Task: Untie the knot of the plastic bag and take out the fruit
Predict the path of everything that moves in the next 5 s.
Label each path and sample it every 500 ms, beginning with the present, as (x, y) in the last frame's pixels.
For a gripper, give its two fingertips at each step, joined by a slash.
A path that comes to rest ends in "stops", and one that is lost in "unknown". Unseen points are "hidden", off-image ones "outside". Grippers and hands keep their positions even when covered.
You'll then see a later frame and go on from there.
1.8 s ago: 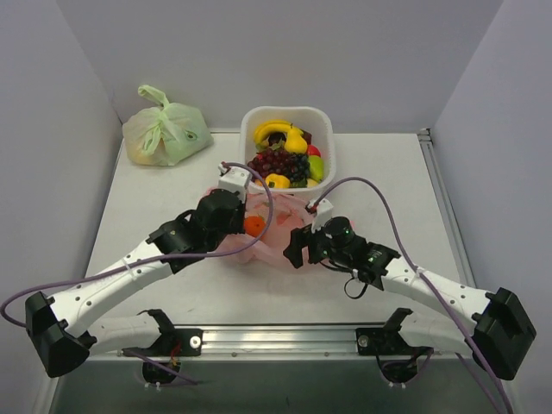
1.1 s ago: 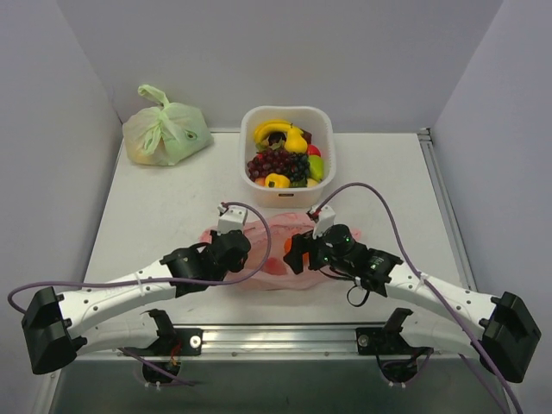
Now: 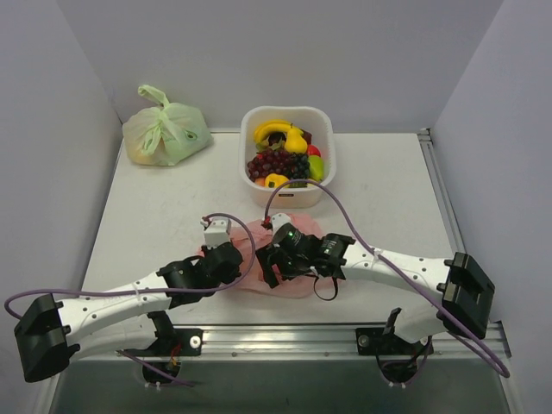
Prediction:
pink plastic bag: (267, 255) (278, 254) (271, 253) (276, 247) (278, 245) (278, 245) (278, 245) (278, 247) (282, 248) (285, 249) (276, 244)
pink peach: (274, 271) (271, 273) (278, 257) (302, 198) (324, 143) (312, 135) stops
robot's left gripper: (235, 259)/(237, 259) (235, 259)/(236, 258) (230, 253)/(231, 252) (228, 230)/(229, 230) (227, 233)/(228, 233) (226, 232)/(227, 232) (227, 232)/(228, 232) (232, 237)/(233, 238) (243, 262)/(245, 263) (250, 255)/(251, 256) (248, 258)/(249, 258)
robot's right gripper: (266, 279)/(286, 267) (259, 283)/(284, 272) (262, 269)/(281, 261) (285, 211)/(306, 203) (319, 134)/(339, 136) (302, 114)/(329, 119) (290, 161)/(316, 155) (278, 258)/(294, 245) (283, 268)/(305, 257) (282, 242)/(311, 239) (291, 231)/(310, 232)

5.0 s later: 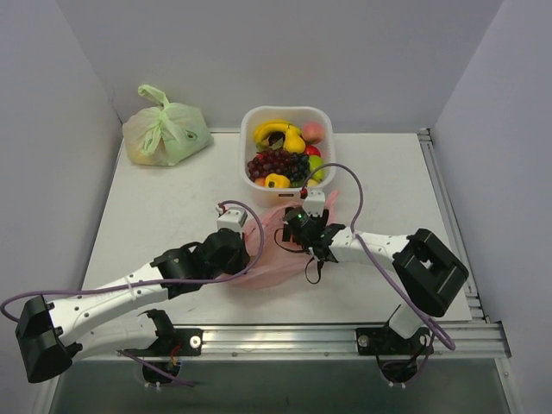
pink plastic bag: (276, 244) (269, 241) (263, 244) (271, 264) (277, 272) (284, 277) (288, 277) (289, 277) (291, 264) (283, 247) (280, 248)
orange: (298, 235) (290, 228) (296, 217) (317, 170) (318, 152) (316, 145) stops
yellow peach: hidden (242, 248) (236, 241) (246, 251) (254, 260) (263, 261) (261, 260) (260, 259) (262, 256) (256, 250) hidden
robot's left gripper: (248, 258)/(249, 258) (232, 242)/(233, 242) (216, 230)/(217, 230) (224, 233)/(226, 234) (237, 240)/(238, 242) (242, 246)/(243, 247) (238, 247)/(239, 247) (237, 249)/(239, 249) (239, 245)/(240, 245) (242, 248)/(243, 248) (241, 257)/(242, 257)
robot's right gripper: (290, 230)/(310, 231) (281, 231)/(301, 226) (292, 225)/(309, 214) (302, 159)/(323, 155) (303, 151)/(331, 149) (290, 174)/(318, 163) (272, 271)/(291, 250) (267, 287)/(286, 264) (265, 282)/(285, 262) (266, 258)/(288, 250) (255, 246)/(275, 240)

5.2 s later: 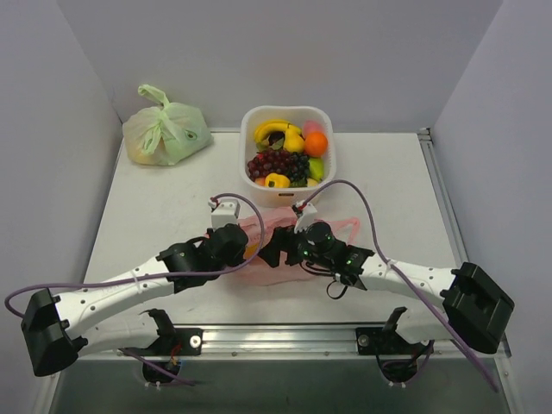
pink plastic bag: (280, 247) (285, 252) (284, 254) (281, 251) (279, 247) (273, 243) (268, 242) (273, 243) (276, 244) (282, 246) (290, 251)
yellow peach: (250, 250) hidden hidden hidden (267, 248) (270, 243) (281, 210) (293, 167) (278, 146) (268, 135) (267, 134)
robot's left gripper: (240, 247)/(242, 247) (251, 252)/(252, 253) (249, 264)/(251, 264) (251, 262)/(252, 262) (255, 258)/(257, 258) (230, 240)/(232, 241) (219, 239)/(220, 239) (228, 244)/(229, 244) (230, 242)/(232, 243) (232, 242)/(233, 242) (244, 242)/(245, 243)
robot's right gripper: (259, 253)/(277, 247) (271, 258)/(293, 251) (259, 254)/(285, 244) (261, 245)/(288, 236) (258, 238)/(273, 232) (256, 242)/(272, 233) (270, 223)/(287, 209) (285, 161)/(305, 154) (264, 135)/(283, 128) (266, 140)/(292, 131) (297, 195)/(323, 177)

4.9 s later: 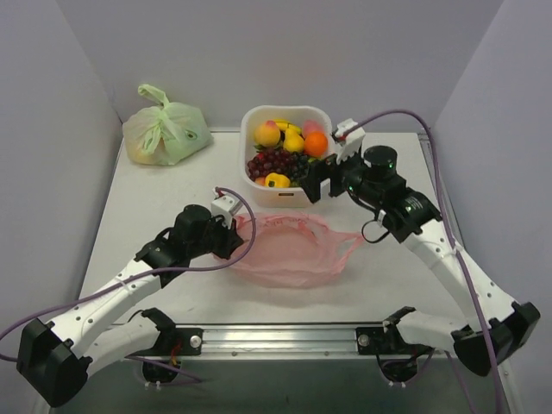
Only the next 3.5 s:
pink plastic bag: (289, 248) (298, 269) (298, 261) (343, 247) (396, 236) (403, 233) stops
robot's left gripper: (242, 241)/(243, 242) (249, 245)/(250, 246) (243, 236)/(258, 261) (210, 221)/(236, 235) (152, 225)/(185, 219) (136, 232)/(169, 226) (132, 231)/(166, 226) (127, 231)/(162, 223)
robot's right gripper: (297, 181)/(324, 165) (292, 253)/(308, 236) (314, 241)/(314, 241) (387, 222)/(388, 222) (404, 227)/(434, 242) (429, 225)/(465, 240) (409, 239)/(444, 250) (407, 236)/(442, 246)

